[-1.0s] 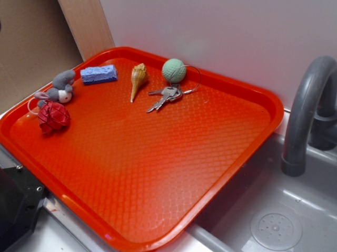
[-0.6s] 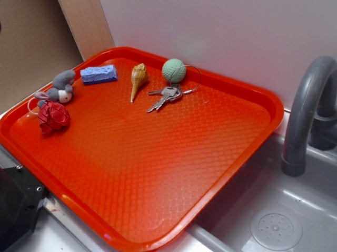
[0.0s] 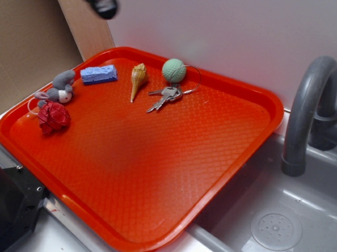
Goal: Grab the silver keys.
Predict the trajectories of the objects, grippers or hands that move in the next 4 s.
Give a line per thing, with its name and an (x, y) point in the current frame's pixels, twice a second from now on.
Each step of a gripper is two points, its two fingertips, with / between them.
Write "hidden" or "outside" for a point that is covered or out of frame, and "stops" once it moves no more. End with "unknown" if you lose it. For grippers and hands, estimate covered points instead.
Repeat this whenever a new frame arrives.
silver keys on wire ring: (171, 93) (171, 93) (171, 93) (171, 93) (171, 93) (170, 93) (144, 77) (112, 57) (80, 37)
green ball: (174, 71) (174, 71) (174, 71) (174, 71) (177, 74) (180, 77) (177, 75) (174, 73) (171, 71)
robot's right gripper: (94, 4)/(107, 16) (133, 10)/(146, 23) (140, 37)/(151, 53) (160, 53)/(171, 68) (173, 68)/(185, 83) (181, 72)/(188, 80) (191, 84)/(194, 89) (175, 74)/(178, 79) (88, 9)/(93, 12)

